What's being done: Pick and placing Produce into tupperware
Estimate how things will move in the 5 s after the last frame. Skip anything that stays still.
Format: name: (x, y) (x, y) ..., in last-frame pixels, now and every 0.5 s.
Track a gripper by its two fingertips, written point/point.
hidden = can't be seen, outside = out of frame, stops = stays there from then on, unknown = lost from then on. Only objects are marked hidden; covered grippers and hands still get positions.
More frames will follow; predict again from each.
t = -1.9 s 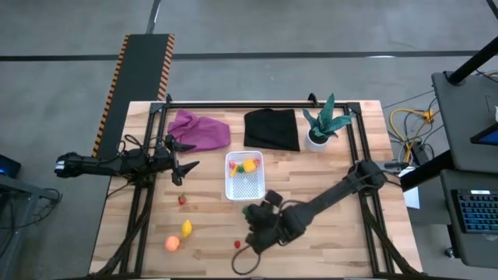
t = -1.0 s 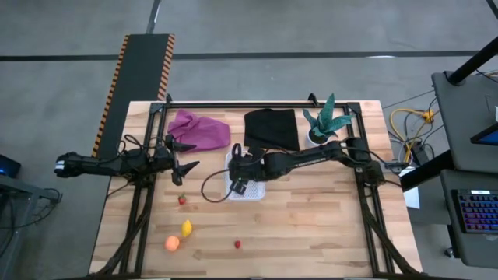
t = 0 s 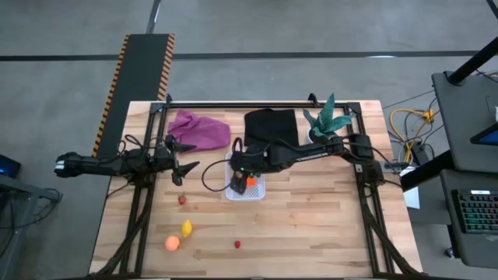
small red raspberry: (237, 244) (237, 244) (237, 244) (237, 244) hidden hidden hidden hidden (233, 205) hidden hidden
robot's right gripper: (232, 180)/(238, 167) (237, 230)/(237, 215) (236, 247)/(236, 232) (238, 252)/(238, 237) (237, 251)/(237, 238) (236, 246)/(236, 241) (236, 246)/(236, 241) (235, 245)/(235, 240) (234, 206)/(234, 201) (246, 168)/(247, 164) (256, 162)/(258, 157)

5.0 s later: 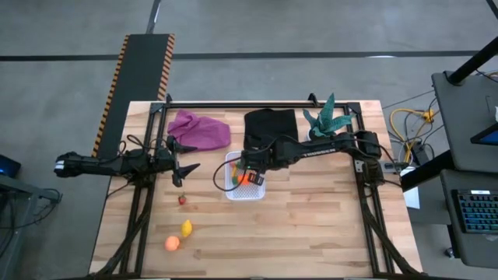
robot's left gripper: (197, 149)/(200, 164) (197, 149)/(200, 164) (198, 150)/(200, 164) (198, 149)/(200, 163) (197, 149)/(200, 163) (197, 148)/(200, 162) (197, 148)/(200, 162) (190, 146)/(188, 162) (182, 131)/(180, 151) (204, 134)/(202, 153) (248, 114)/(250, 137)
robot's right gripper: (256, 162)/(258, 157) (235, 187)/(235, 173) (245, 181)/(242, 170) (300, 172)/(298, 163) (307, 172)/(307, 172) (313, 170)/(313, 169) (315, 164)/(315, 164) (315, 164)/(315, 164) (316, 163)/(316, 162) stops

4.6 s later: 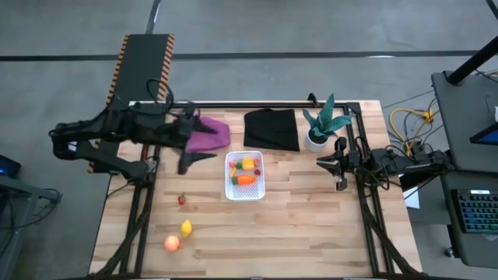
robot's left gripper: (213, 129)/(212, 149) (250, 110)/(254, 133) (246, 102)/(253, 122) (240, 93)/(249, 115) (226, 103)/(237, 125) (194, 137)/(207, 152) (174, 168)/(191, 178) (180, 187)/(197, 196) (180, 194)/(197, 203) (178, 196)/(194, 206) (178, 197)/(192, 206)

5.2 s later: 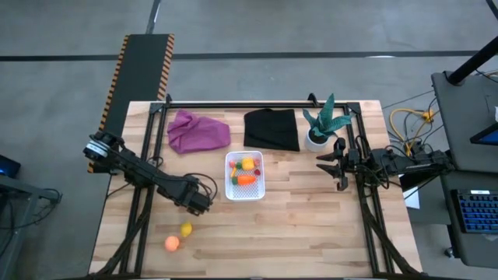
robot's left gripper: (179, 198)/(192, 206) (181, 200)/(190, 206) (183, 201)/(188, 204) (185, 199)/(189, 201) (185, 199)/(189, 201) (185, 197)/(191, 202) (187, 193)/(195, 200) (190, 195)/(194, 199) (205, 182)/(209, 186) (233, 156)/(236, 161) (242, 155)/(245, 159)

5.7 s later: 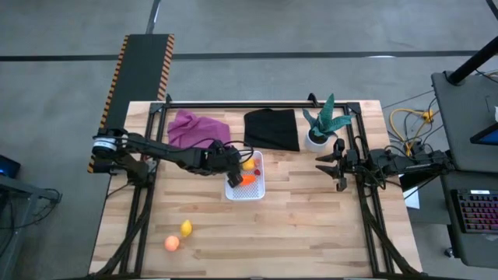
yellow lemon: (186, 228) (186, 228) hidden hidden hidden hidden hidden hidden hidden hidden (237, 163)
robot's left gripper: (236, 155)/(242, 164) (234, 174)/(236, 189) (183, 203)/(192, 213) (176, 219)/(189, 225) (180, 229)/(194, 233) (181, 228)/(194, 232) (181, 228)/(195, 231) (182, 228)/(193, 230) (184, 226)/(193, 229) (207, 183)/(215, 188) (239, 152)/(246, 159)

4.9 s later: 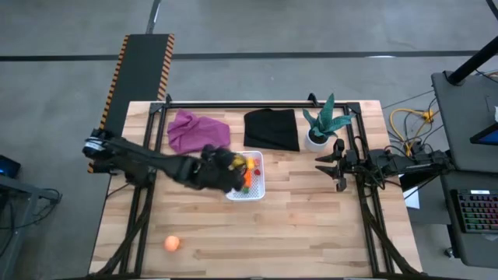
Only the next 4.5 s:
robot's left gripper: (234, 155)/(241, 161) (240, 156)/(247, 163) (237, 156)/(245, 166) (230, 168)/(238, 182) (183, 215)/(196, 227) (165, 245)/(181, 254) (158, 249)/(174, 258) (152, 249)/(171, 262) (159, 242)/(177, 254) (164, 238)/(182, 249)

